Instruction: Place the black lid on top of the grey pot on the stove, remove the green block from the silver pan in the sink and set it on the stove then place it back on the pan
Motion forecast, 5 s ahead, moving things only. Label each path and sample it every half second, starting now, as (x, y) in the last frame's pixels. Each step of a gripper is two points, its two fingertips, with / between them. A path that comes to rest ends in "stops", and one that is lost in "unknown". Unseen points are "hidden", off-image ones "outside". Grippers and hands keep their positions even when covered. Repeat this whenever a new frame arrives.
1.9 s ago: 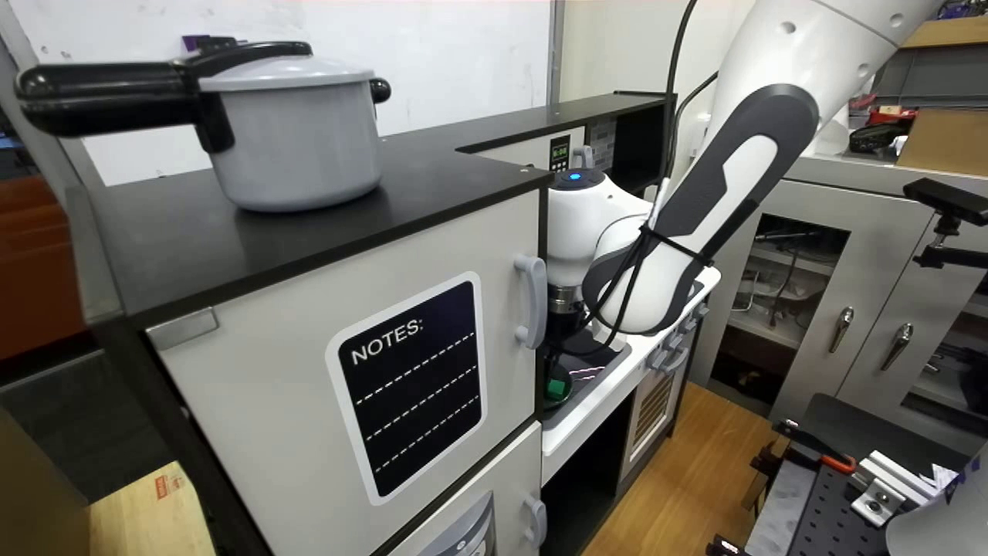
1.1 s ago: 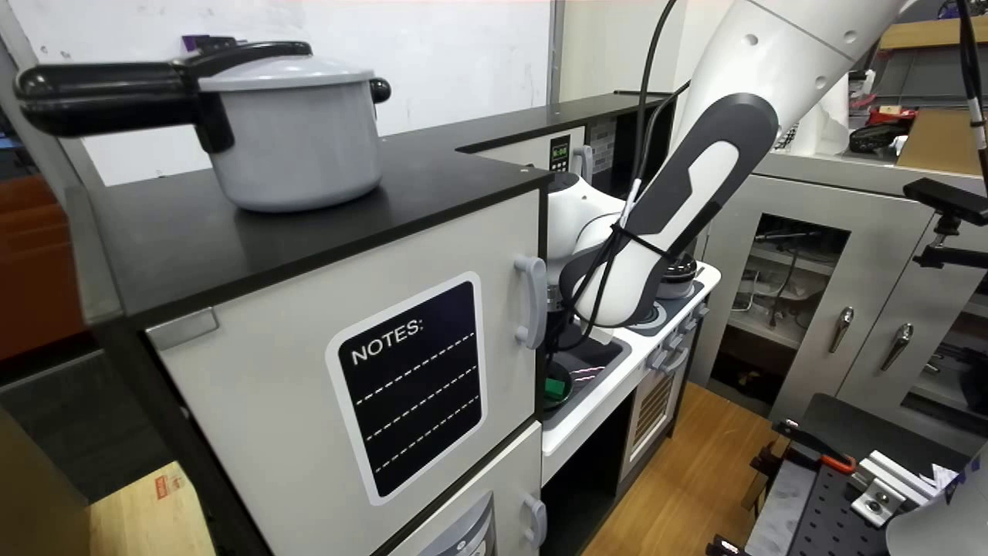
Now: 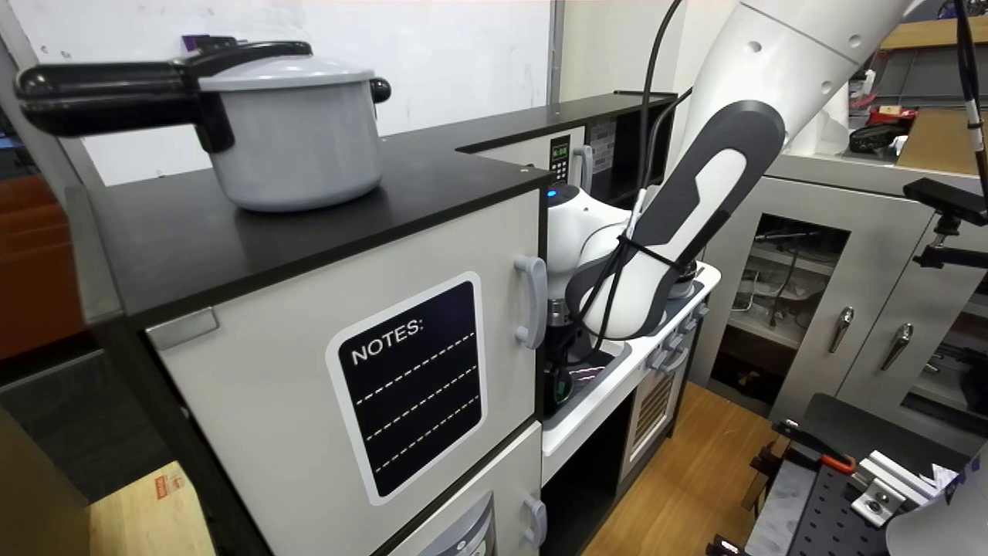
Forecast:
green block: (553, 388) (553, 388) (553, 388) (553, 388) (553, 388) hidden hidden (556, 334) (573, 328) (604, 300) (614, 263)
gripper: (559, 366)/(551, 405) (560, 360)/(553, 399) (552, 371)/(546, 411) (551, 370)/(545, 409) (555, 377)/(550, 408) (561, 384)/(558, 398) (562, 379)/(560, 393) (574, 349)/(571, 362) (601, 341)/(598, 354) (632, 326)/(627, 338) (637, 278)/(631, 288)

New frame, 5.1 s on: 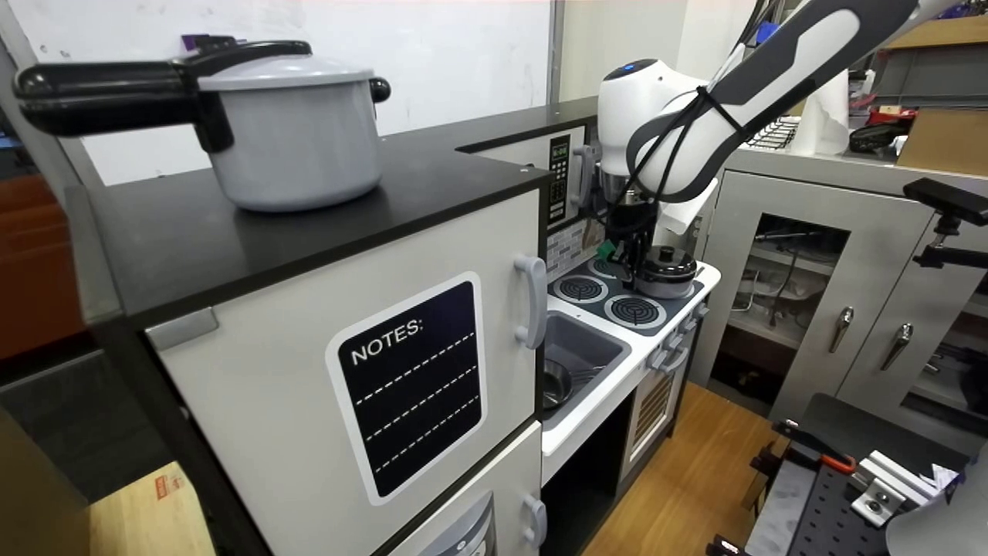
green block: (613, 253) (617, 268) (625, 281) (624, 287) (619, 312) stops
gripper: (636, 277)/(629, 287) (642, 290)/(635, 299) (650, 303)/(643, 312) (651, 303)/(644, 313) (655, 294)/(637, 316) (652, 286)/(630, 312) (652, 286)/(630, 312) (652, 286)/(630, 312) (640, 282)/(625, 307) (632, 281)/(623, 304) (631, 282)/(624, 305)

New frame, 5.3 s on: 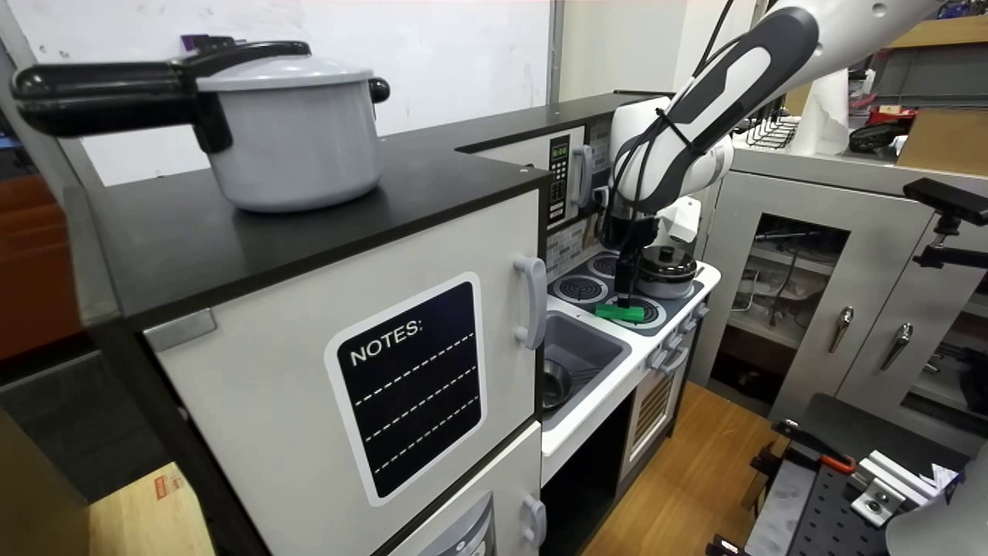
gripper: (632, 283)/(625, 306) (640, 295)/(635, 320) (648, 321)/(645, 348) (642, 300)/(640, 327) (644, 300)/(641, 327) (634, 298)/(632, 324) (633, 309)/(631, 324) (635, 313)/(635, 322) (635, 313)/(635, 322) (641, 308)/(643, 319) (648, 301)/(651, 312)

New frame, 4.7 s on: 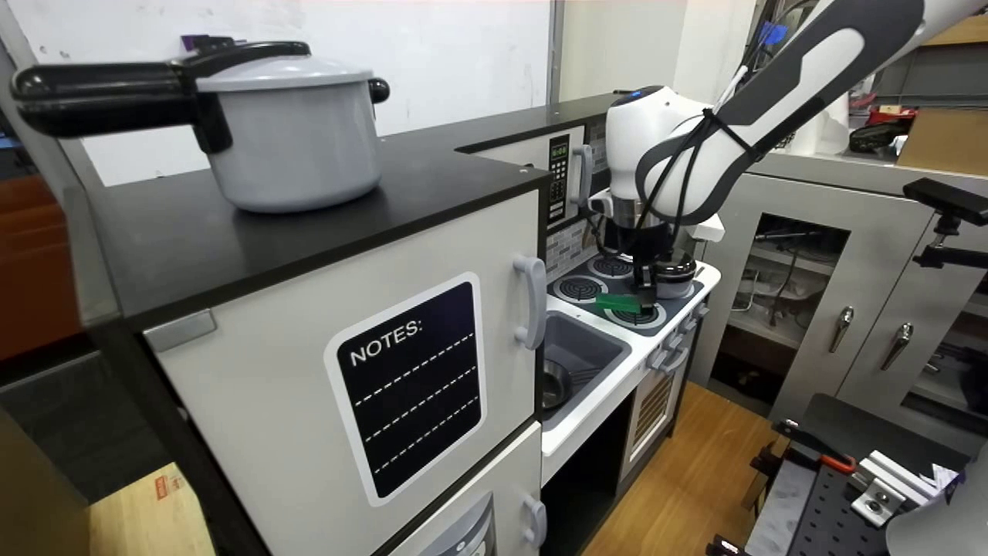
green block: (621, 303) (627, 307) (633, 321) (608, 338) (588, 344) (576, 353) (567, 373) (556, 376) (552, 377) (547, 370) (541, 366)
gripper: (644, 302)/(646, 313) (651, 305)/(654, 317) (658, 317)/(661, 329) (632, 332)/(637, 346) (610, 337)/(616, 350) (598, 345)/(603, 358) (590, 364)/(597, 378) (576, 365)/(584, 378) (572, 366)/(580, 379) (567, 361)/(575, 374) (556, 352)/(563, 364)

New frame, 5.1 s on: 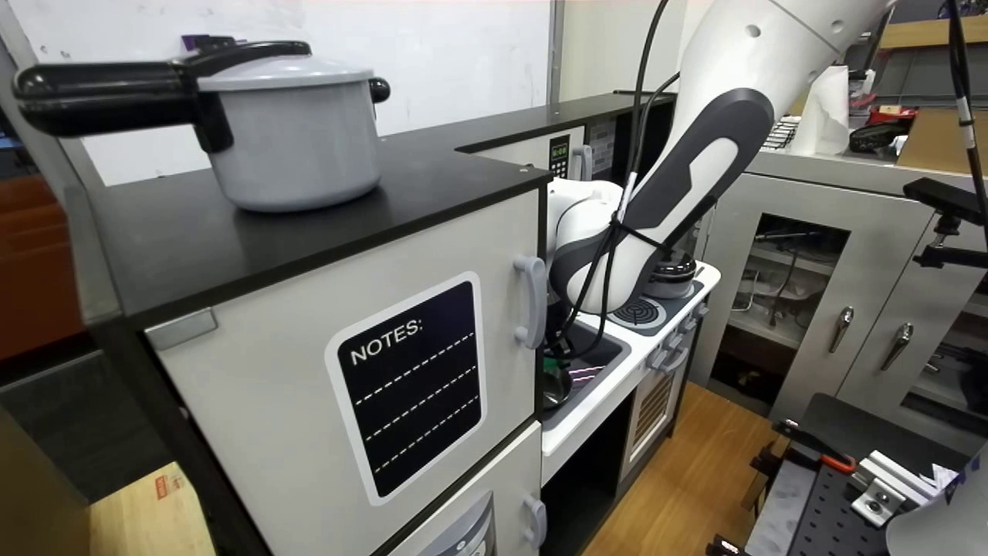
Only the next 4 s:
gripper: (556, 352)/(563, 365) (557, 354)/(564, 366) (567, 362)/(574, 375) (561, 350)/(579, 380) (565, 332)/(583, 367) (612, 317)/(622, 351) (646, 304)/(643, 334) (670, 303)/(655, 328) (670, 304)/(655, 329)

